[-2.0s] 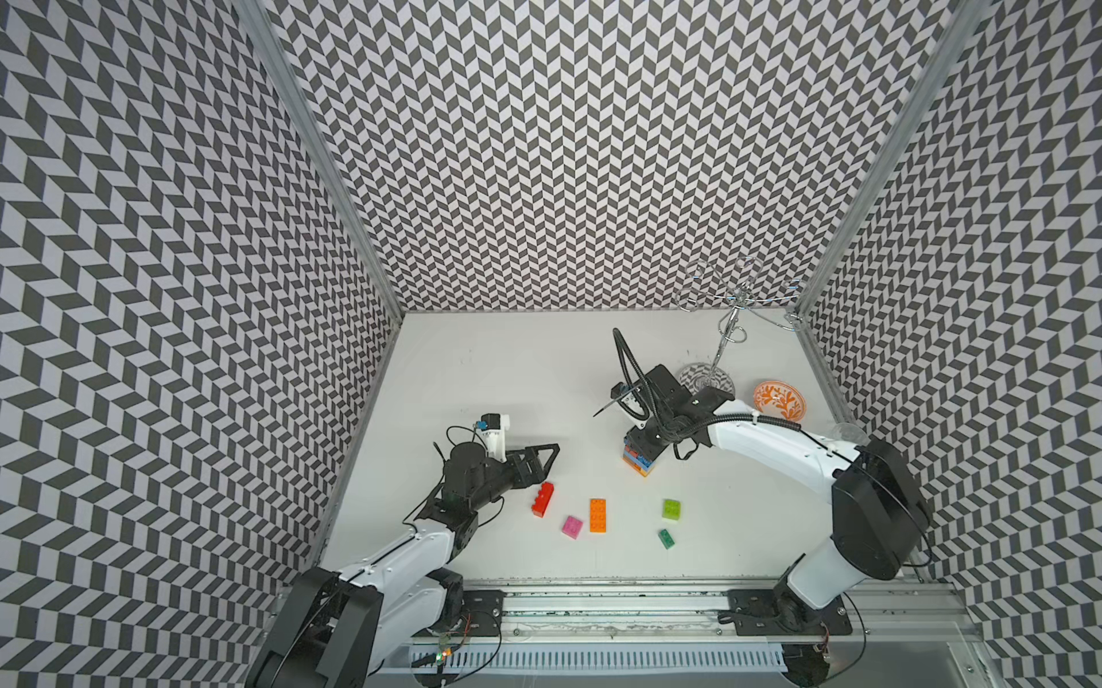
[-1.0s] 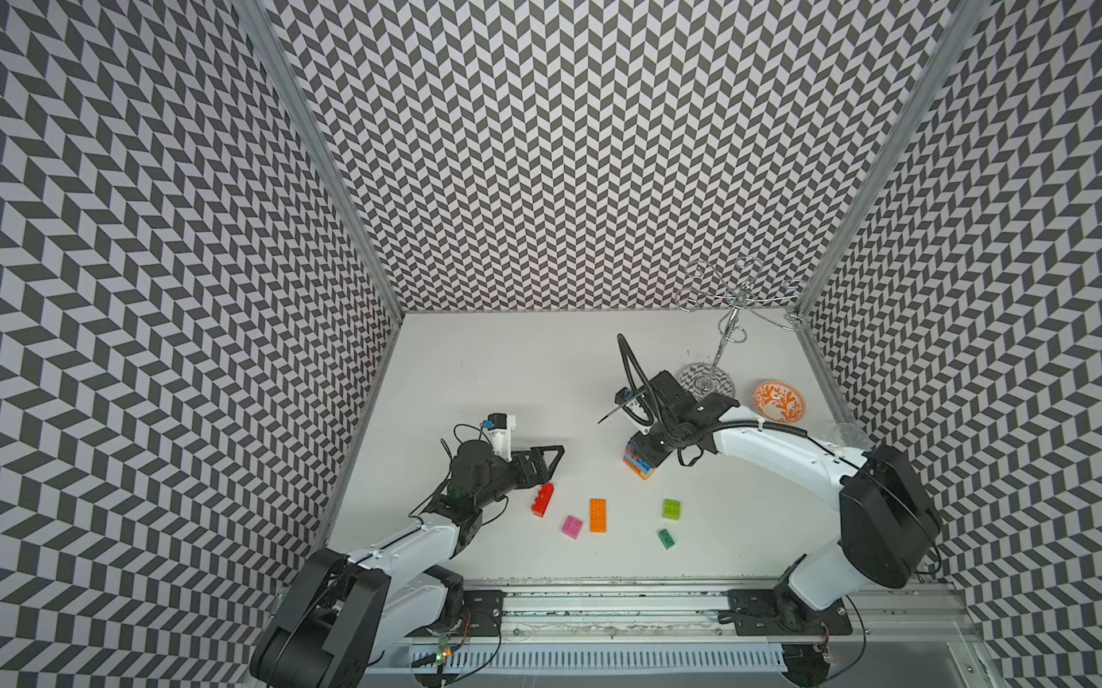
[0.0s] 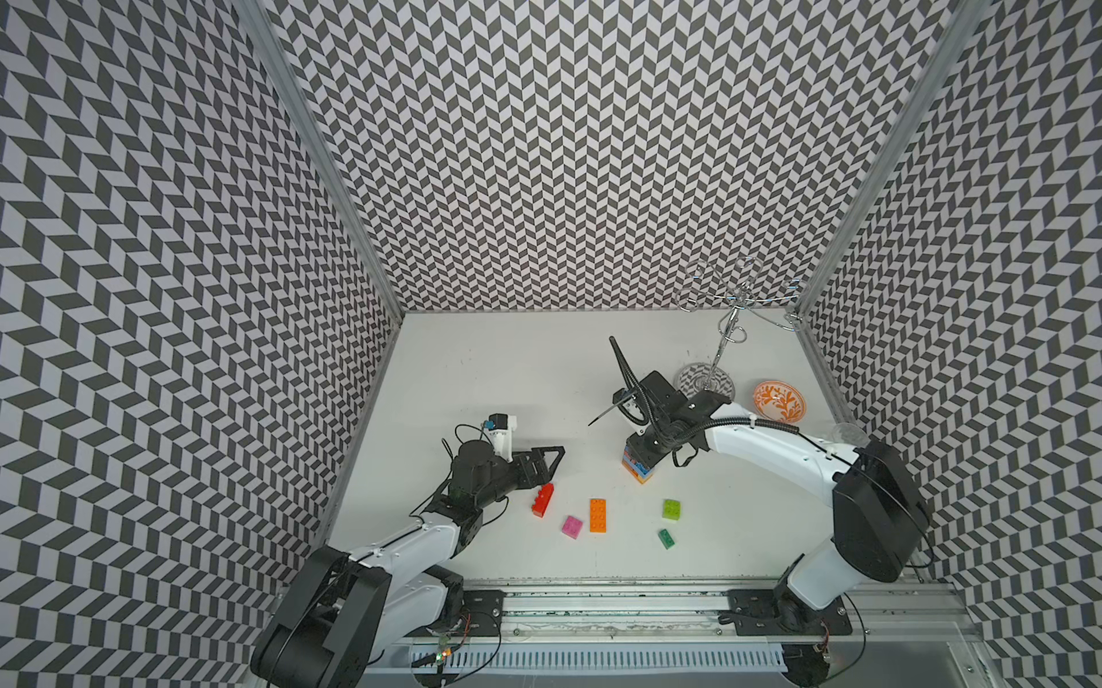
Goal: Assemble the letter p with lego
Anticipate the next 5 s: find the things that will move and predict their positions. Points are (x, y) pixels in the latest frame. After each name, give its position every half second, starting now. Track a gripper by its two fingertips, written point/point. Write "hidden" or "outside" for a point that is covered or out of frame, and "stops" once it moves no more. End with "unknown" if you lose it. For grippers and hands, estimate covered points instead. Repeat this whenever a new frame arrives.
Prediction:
multicolored lego assembly: (639, 464) (639, 464) (635, 461) (633, 460) (630, 458) (628, 455) (627, 451) stops
right gripper: (628, 452)/(649, 468) (627, 452)/(647, 468) (623, 451)/(644, 466) (620, 452)/(640, 470) (616, 454)/(637, 475) (619, 460)/(637, 484) (625, 469)/(640, 496) (631, 460)/(643, 489) (635, 445)/(646, 476) (612, 422)/(623, 447) (600, 419)/(612, 440)

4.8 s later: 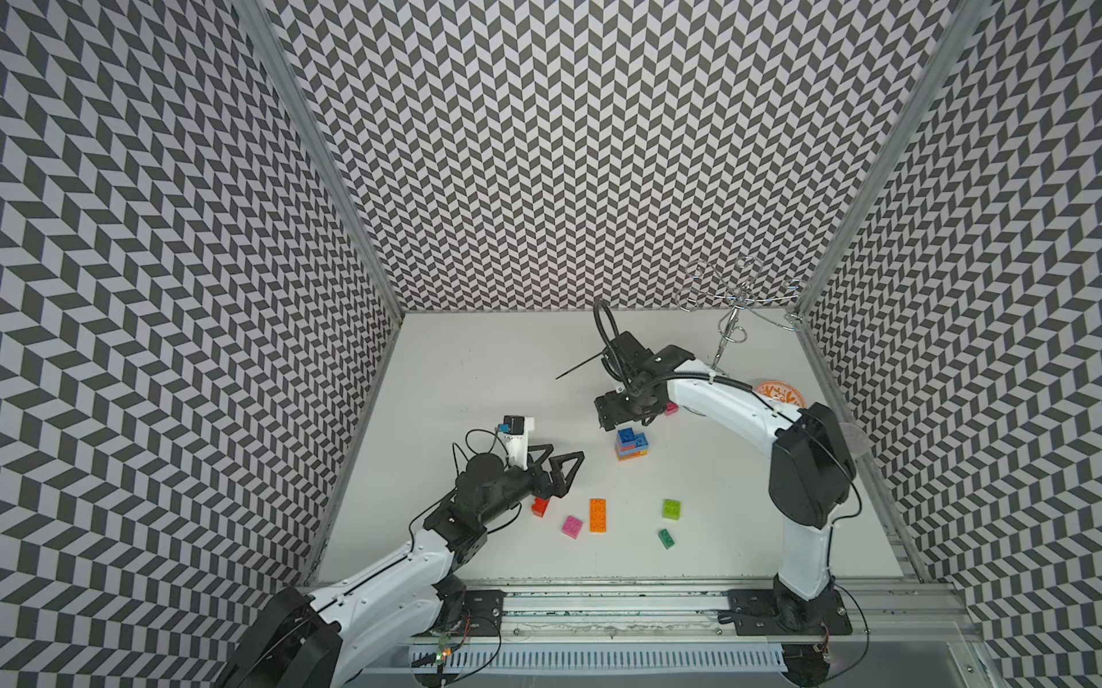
multicolored lego assembly: (630, 444) (630, 444) (630, 444) (630, 445) (630, 447) hidden hidden hidden (618, 421) stops
left gripper: (584, 452)/(561, 495) (579, 449)/(561, 492) (579, 449)/(561, 492) (579, 449)/(561, 492) (578, 449)/(561, 492) (576, 447)/(559, 490) (571, 444)/(556, 488) (569, 444)/(554, 488) (567, 444)/(553, 487) (565, 453)/(553, 492) (562, 465)/(553, 499)
right gripper: (598, 408)/(610, 430) (604, 437)/(615, 456) (602, 427)/(612, 446) (604, 427)/(616, 446) (608, 427)/(619, 447) (606, 414)/(616, 437) (607, 410)/(612, 435) (604, 407)/(609, 433) (601, 403)/(605, 430) (612, 420)/(622, 453) (625, 444)/(641, 480)

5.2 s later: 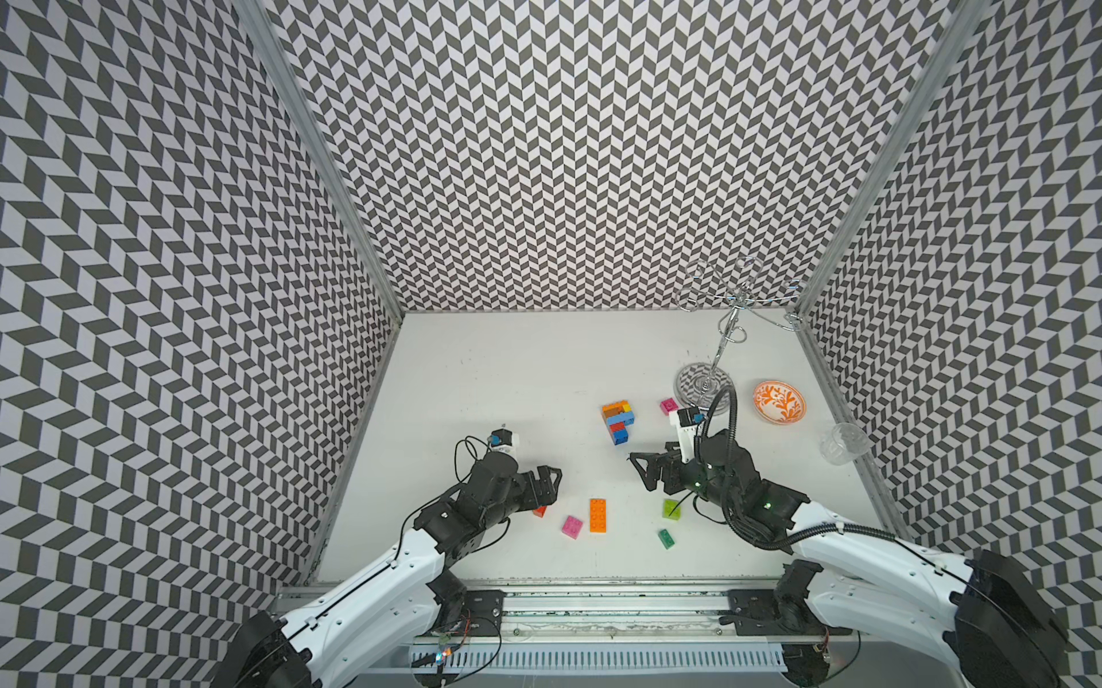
long orange lego brick: (598, 514) (598, 514) hidden (598, 514) (598, 514) (596, 513) (595, 475) (598, 458) (597, 463) stops
left gripper: (561, 470)/(553, 502) (587, 477)/(577, 512) (615, 499)/(604, 531) (621, 512)/(611, 536) (613, 508)/(606, 527) (611, 505)/(604, 523) (605, 459)/(592, 482) (603, 436)/(591, 456) (599, 440)/(591, 455) stops
right gripper: (630, 454)/(649, 490) (644, 444)/(658, 477) (653, 442)/(666, 473) (657, 447)/(671, 479) (656, 450)/(672, 482) (646, 463)/(667, 492) (635, 474)/(667, 503) (628, 464)/(638, 487) (609, 455)/(610, 479) (598, 452)/(596, 480) (598, 454)/(592, 475)

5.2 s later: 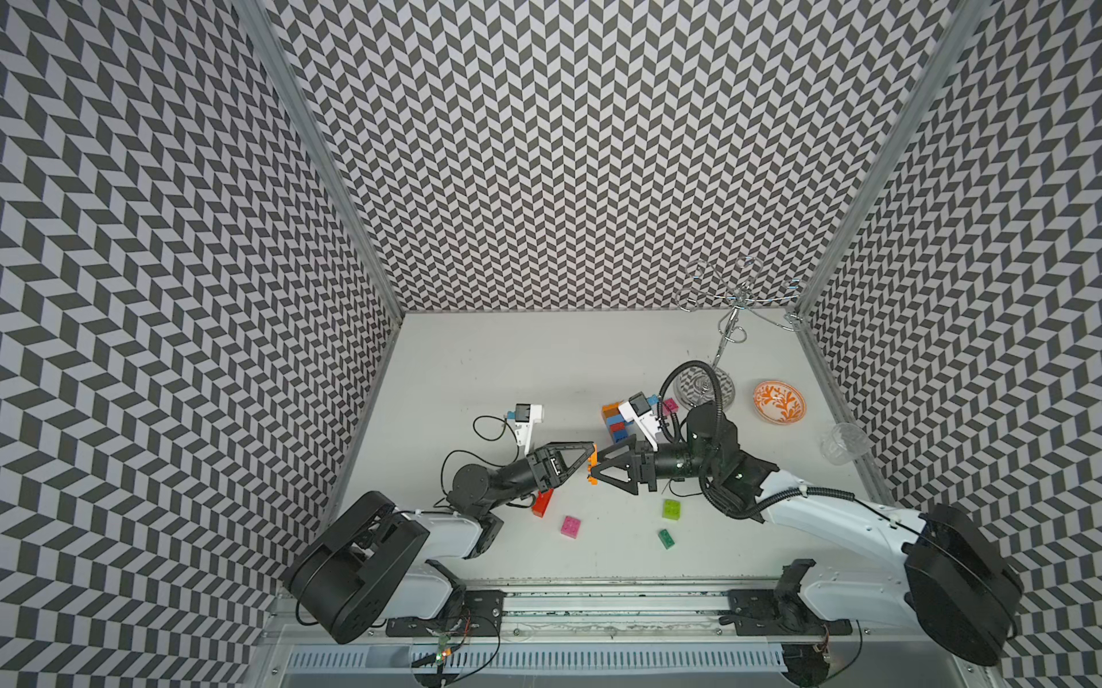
left gripper: (594, 444)/(587, 456) (592, 443)/(586, 456) (581, 439)/(573, 463) (561, 437)/(548, 476) (551, 452)/(541, 487) (550, 454)/(541, 488) (559, 466)/(549, 499) (565, 482)/(556, 514) (568, 483)/(561, 516) (572, 495)/(567, 523) (590, 515)/(582, 542)
right gripper: (598, 454)/(591, 473) (593, 463)/(584, 480) (598, 465)/(589, 480) (604, 475)/(598, 494) (598, 471)/(594, 488) (606, 467)/(606, 486) (613, 465)/(615, 486) (611, 466)/(625, 495) (625, 456)/(646, 485) stops

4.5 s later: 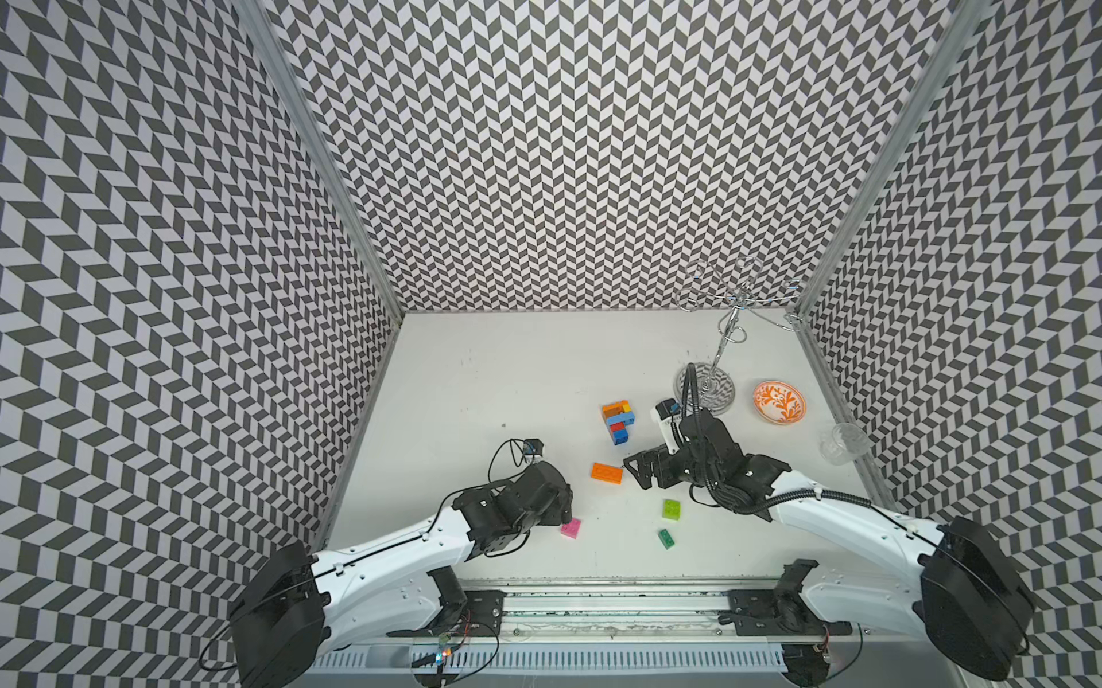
square pink lego brick: (570, 526) hidden hidden hidden hidden hidden (588, 501) (585, 514) (585, 511) (588, 508) (602, 492)
left gripper: (572, 495)/(567, 523) (590, 515)/(582, 542) (599, 525)/(589, 552) (593, 523)/(586, 546) (590, 522)/(583, 542) (589, 502)/(581, 519) (593, 491)/(583, 505) (591, 502)/(580, 521) (591, 501)/(580, 519) (590, 497)/(580, 517) (586, 482)/(580, 503)
right gripper: (623, 459)/(644, 488) (631, 459)/(650, 488) (637, 460)/(656, 490) (640, 462)/(659, 493) (642, 463)/(663, 496) (640, 460)/(652, 494) (631, 461)/(619, 493) (609, 471)/(601, 514) (597, 486)/(591, 521) (594, 490)/(588, 518) (609, 479)/(598, 501)

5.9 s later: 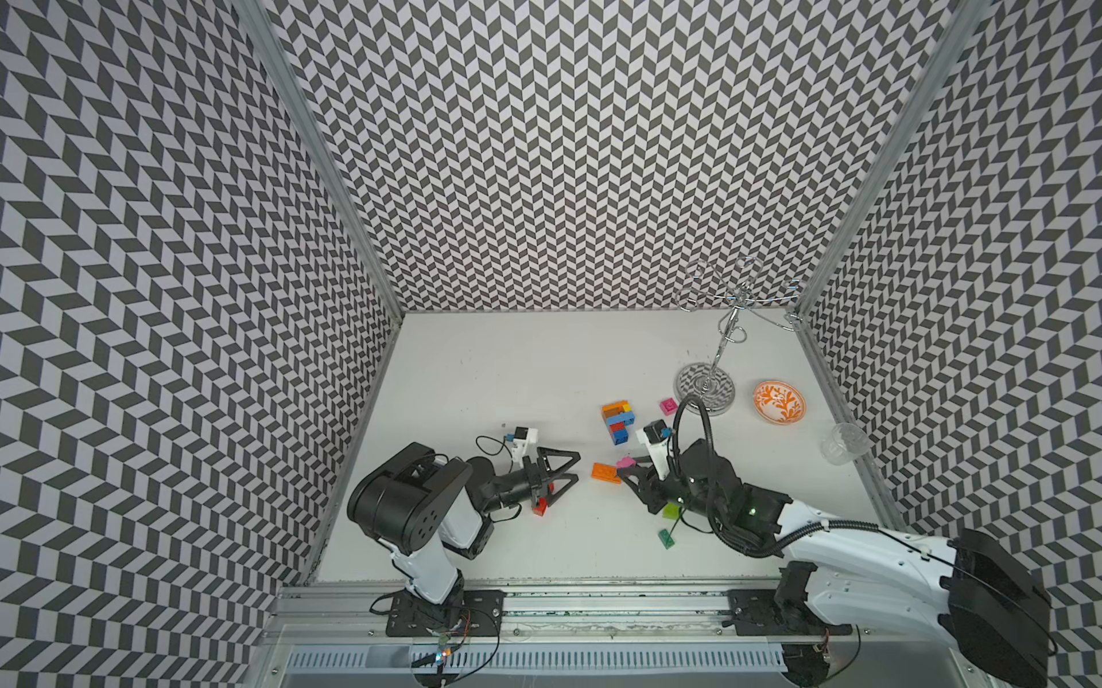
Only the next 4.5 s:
left gripper: (580, 454)/(579, 478) (554, 438)/(553, 467) (529, 423)/(527, 455) (518, 416)/(517, 451) stops
right gripper: (635, 459)/(618, 471) (622, 455)/(610, 467) (610, 451)/(601, 463) (598, 458)/(594, 472) (598, 463)/(595, 478) (594, 472)/(592, 485) (595, 475)/(594, 490) (592, 476)/(591, 491) (580, 481)/(595, 497) (584, 480)/(608, 499)

